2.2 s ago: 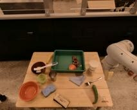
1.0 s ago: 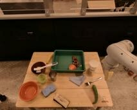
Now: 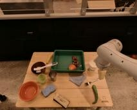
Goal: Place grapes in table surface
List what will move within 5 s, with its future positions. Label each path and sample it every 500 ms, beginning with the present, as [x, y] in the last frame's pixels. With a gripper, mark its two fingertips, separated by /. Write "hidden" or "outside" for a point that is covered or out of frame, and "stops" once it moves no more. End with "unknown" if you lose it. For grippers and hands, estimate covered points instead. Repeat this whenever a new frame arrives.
robot's right gripper: [101, 79]/[95, 64] [97, 76]/[90, 62] [96, 74]/[88, 61] [93, 72]/[84, 60] [91, 70]/[81, 59] [90, 68]/[80, 57] [88, 66]/[78, 56] [87, 65]/[77, 56] [87, 64]/[77, 55] [87, 64]/[76, 55] [87, 63]/[76, 55]

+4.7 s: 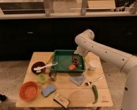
robot's right gripper: [87, 64]/[76, 55] [87, 63]/[76, 55] [87, 63]/[75, 55] [86, 63]/[75, 56] [86, 63]/[74, 56] [86, 63]/[74, 57] [86, 64]/[74, 58] [86, 64]/[74, 58] [86, 64]/[74, 59] [86, 65]/[75, 59] [84, 63]/[72, 58]

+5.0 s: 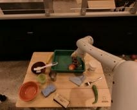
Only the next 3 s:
robot's right gripper: [84, 63]/[72, 58] [81, 61]/[69, 57] [80, 61]/[68, 57] [79, 62]/[68, 58] [78, 62]/[72, 60] [76, 61]/[75, 61] [76, 60]/[75, 59]

